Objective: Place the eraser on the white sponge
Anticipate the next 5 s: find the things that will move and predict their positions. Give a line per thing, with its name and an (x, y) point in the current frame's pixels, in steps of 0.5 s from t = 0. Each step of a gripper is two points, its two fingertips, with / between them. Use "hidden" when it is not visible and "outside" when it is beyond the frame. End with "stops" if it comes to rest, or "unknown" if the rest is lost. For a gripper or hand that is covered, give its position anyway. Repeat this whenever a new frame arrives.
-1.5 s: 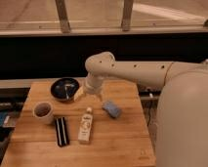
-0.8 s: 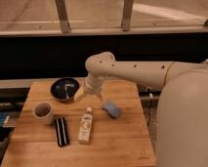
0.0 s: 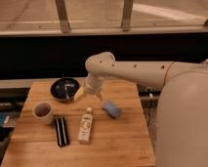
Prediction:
robot's right gripper: (77, 102)/(99, 101) (77, 102)/(99, 101) (77, 102)/(99, 101) (77, 102)/(99, 101) (69, 110)/(92, 105) (54, 120)/(76, 110) (50, 127)/(72, 115) (50, 127)/(72, 116) (48, 131)/(70, 118) (49, 133)/(70, 121) (50, 135)/(71, 124)

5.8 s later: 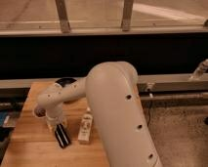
black eraser with white stripes: (61, 134) (68, 126) (78, 117) (101, 102) (116, 96) (114, 99) (114, 106) (114, 109) stops
robot's right gripper: (56, 133)/(61, 130) (61, 128)/(62, 128) (75, 112)/(76, 111) (100, 98)/(101, 98) (115, 92)/(116, 92) (113, 94)/(115, 94) (115, 103)/(116, 103) (113, 106)/(119, 107) (105, 104)/(122, 108) (104, 103)/(122, 108) (109, 95)/(128, 99)

